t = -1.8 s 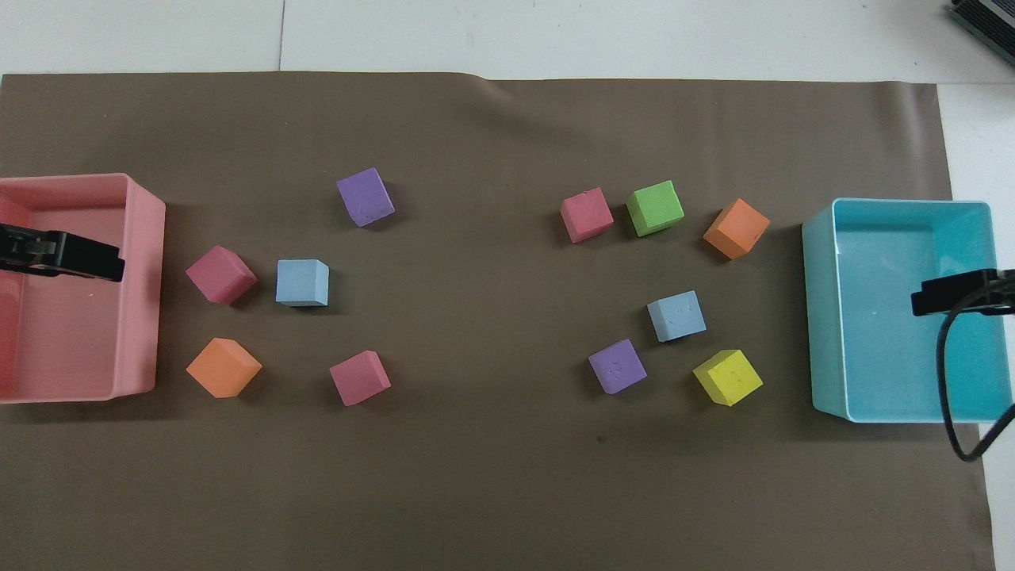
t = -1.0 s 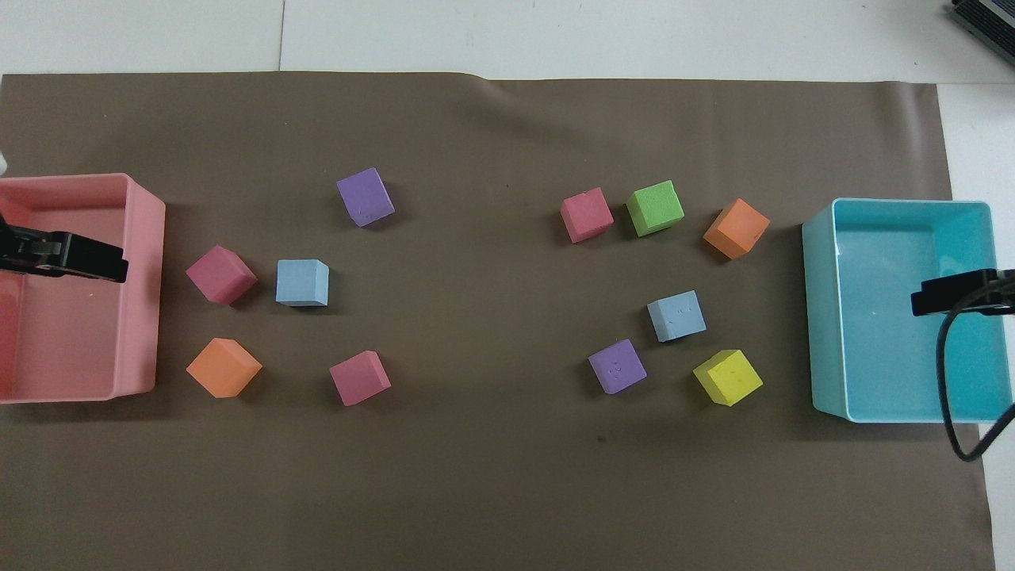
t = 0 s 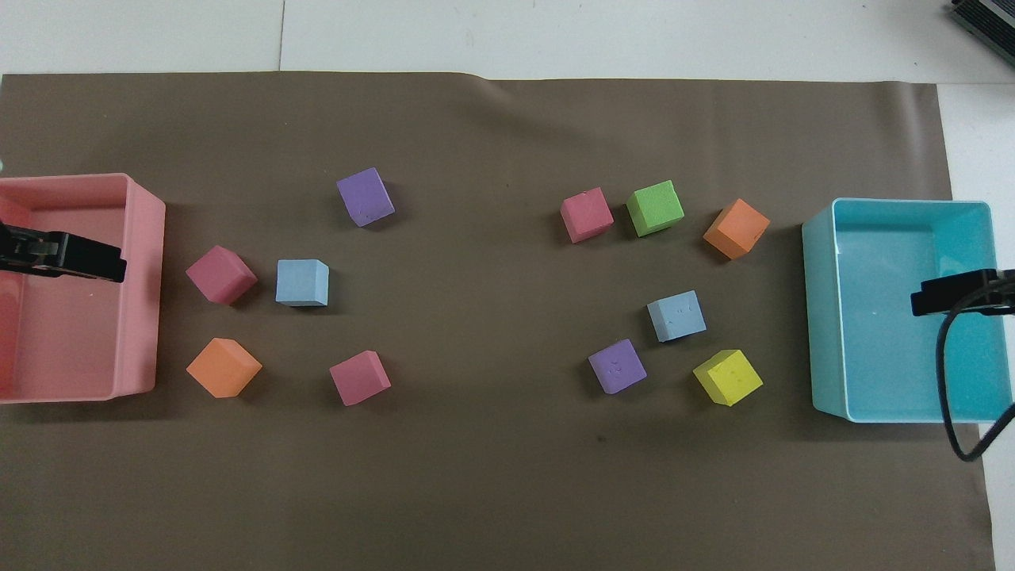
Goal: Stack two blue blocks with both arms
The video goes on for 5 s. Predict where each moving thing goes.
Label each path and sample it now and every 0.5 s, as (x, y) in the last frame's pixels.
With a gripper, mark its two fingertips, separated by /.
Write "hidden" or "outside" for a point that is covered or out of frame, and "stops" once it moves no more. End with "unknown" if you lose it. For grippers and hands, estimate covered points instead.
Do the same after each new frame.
light blue block: (676, 316) (676, 316) (676, 316) (676, 316) (676, 316) (676, 316) (676, 316) (674, 315) (678, 311) (681, 302) (637, 295)
robot's right gripper: (1013, 302)/(921, 303) (1008, 303)/(916, 304) (878, 279)/(800, 289) (770, 270)/(706, 284) (730, 283)/(672, 292) (705, 293)/(652, 304) (702, 301)/(650, 311) (684, 306)/(651, 309) (688, 295)/(654, 299) (707, 287)/(669, 292) (654, 277)/(615, 283)

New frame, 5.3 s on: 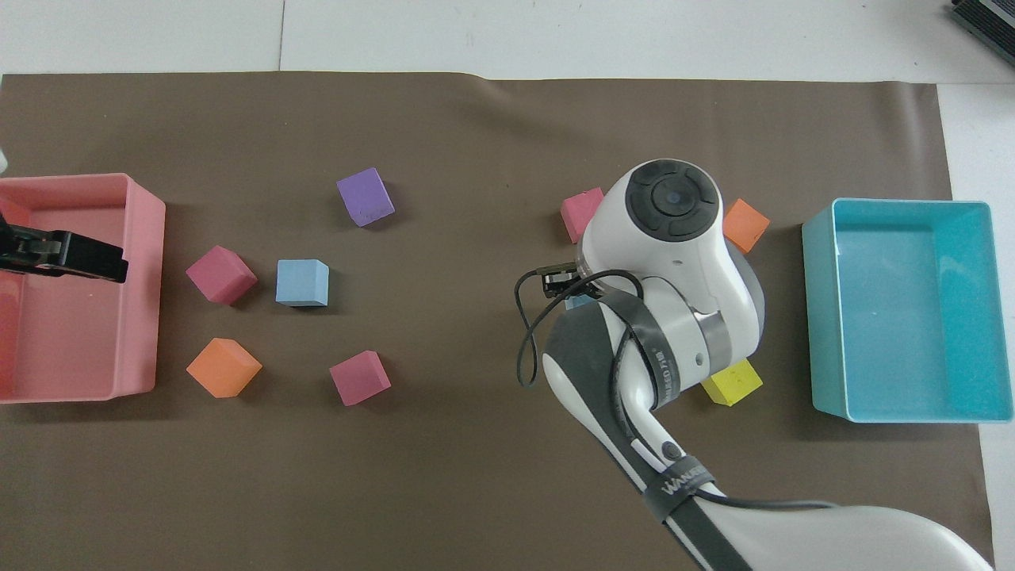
light blue block: (587, 292) (504, 306) (484, 321) (485, 327) stops
robot's left gripper: (114, 270)/(19, 263) (114, 270)/(19, 263) (114, 270)/(19, 263) (109, 269)/(15, 263) (111, 266)/(16, 260) (117, 260)/(22, 253) (126, 246)/(33, 239) (196, 226)/(115, 216) (257, 245)/(188, 233) (299, 258)/(238, 247) (324, 270)/(267, 263)
robot's right gripper: (586, 288)/(548, 291) (507, 302)/(472, 303) (507, 308)/(473, 307) (506, 319)/(472, 318) (504, 323)/(471, 323) (512, 325)/(457, 326) (509, 311)/(448, 310) (527, 297)/(464, 291) (517, 284)/(488, 281) (541, 276)/(540, 276) (543, 285)/(543, 285)

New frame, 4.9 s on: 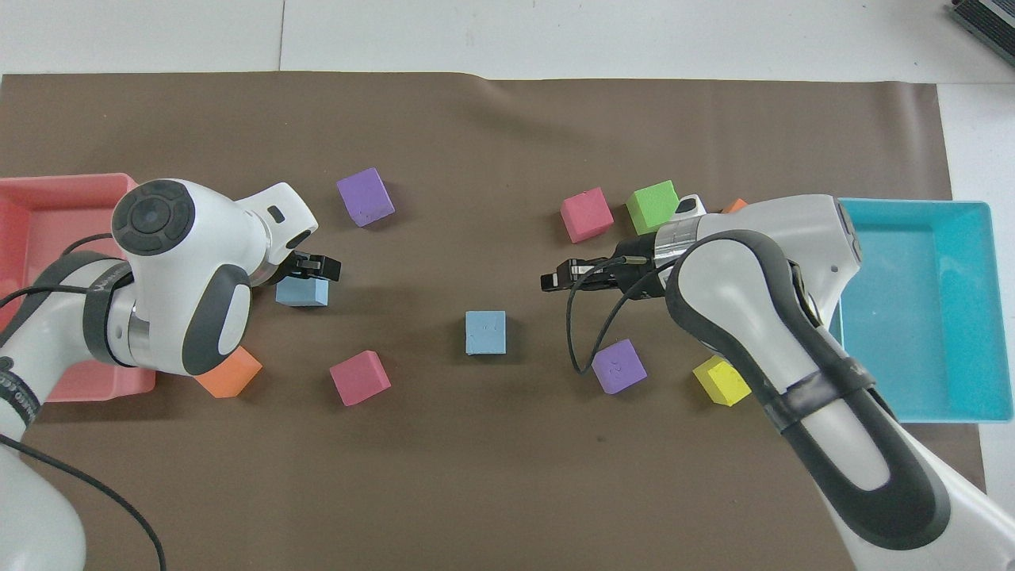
light blue block: (303, 282) (303, 282) (303, 282) (303, 282) (303, 282) (317, 280) (351, 281) (433, 296) (484, 308) hidden hidden
robot's left gripper: (323, 268)/(265, 260) (326, 277)/(270, 270) (330, 283)/(275, 276) (330, 287)/(276, 281) (325, 286)/(282, 281) (333, 279)/(297, 275) (397, 286)/(358, 284) (476, 299)/(436, 299) (504, 313)/(465, 312) (501, 322)/(463, 321) (505, 332)/(468, 331)
robot's right gripper: (546, 283)/(545, 283) (535, 295)/(534, 295) (533, 310)/(533, 310) (526, 319)/(526, 319) stops

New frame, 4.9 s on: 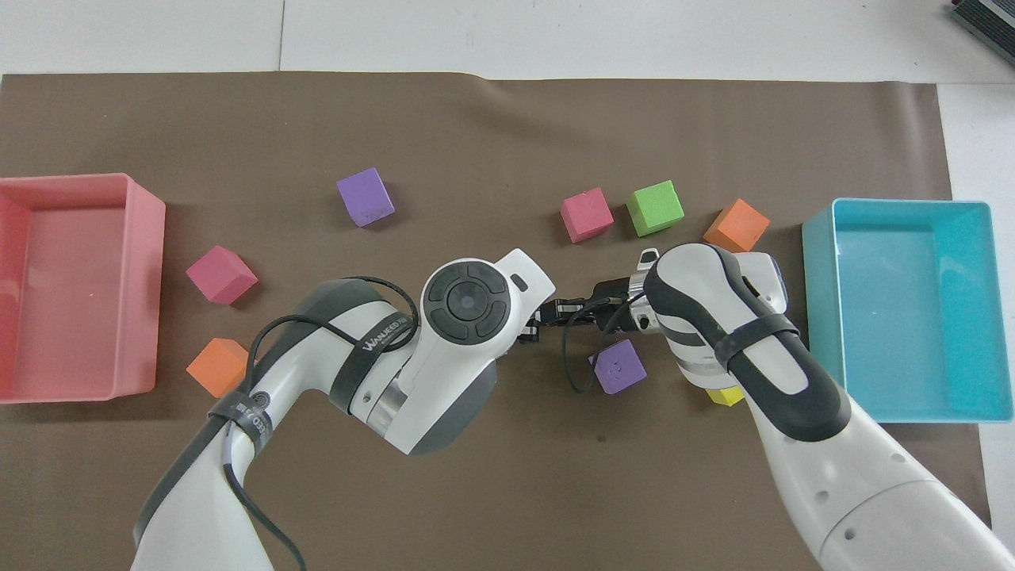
robot's left gripper: (504, 331)/(466, 330) (506, 333)/(468, 331) (504, 333)/(467, 331) (504, 332)/(467, 330) (509, 333)/(460, 331) (516, 331)/(456, 328) (513, 324)/(448, 322) (395, 289)/(324, 283) (249, 272)/(176, 258) (165, 256)/(79, 243) (110, 256)/(16, 245)
robot's right gripper: (526, 319)/(526, 319) (526, 319)/(526, 319) (526, 319)/(526, 319) (526, 319)/(526, 319) (526, 319)/(526, 319) (526, 319)/(526, 319) (527, 314)/(527, 314) (558, 299)/(555, 299) (641, 274)/(601, 283) (731, 268)/(675, 280) (867, 275)/(800, 276)

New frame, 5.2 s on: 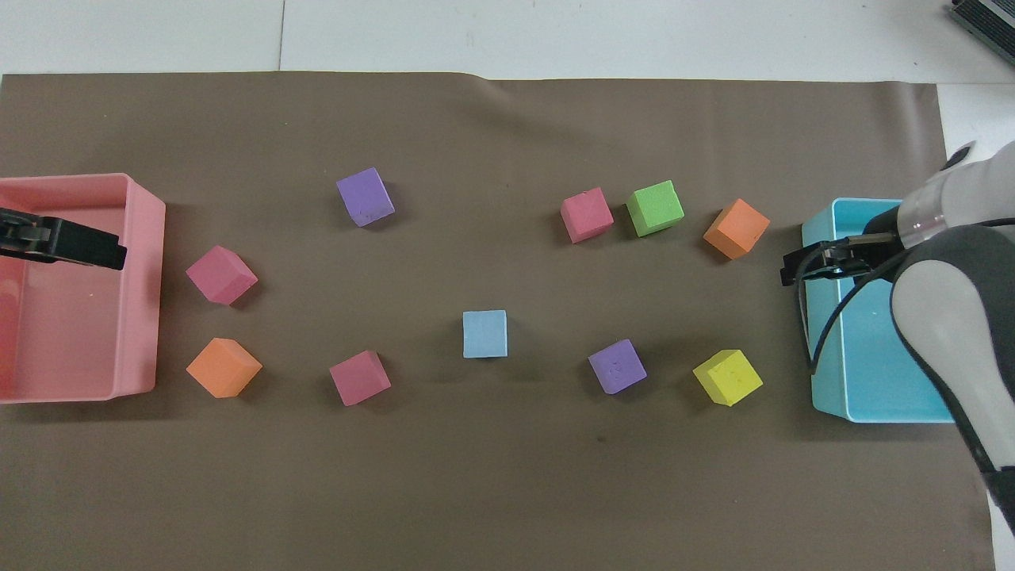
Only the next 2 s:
robot's left gripper: (99, 259)/(4, 249) (99, 277)/(4, 269) (99, 282)/(5, 274) stops
robot's right gripper: (921, 284)/(849, 281) (986, 276)/(904, 274) outside/(969, 286) outside/(962, 291) outside/(956, 292)

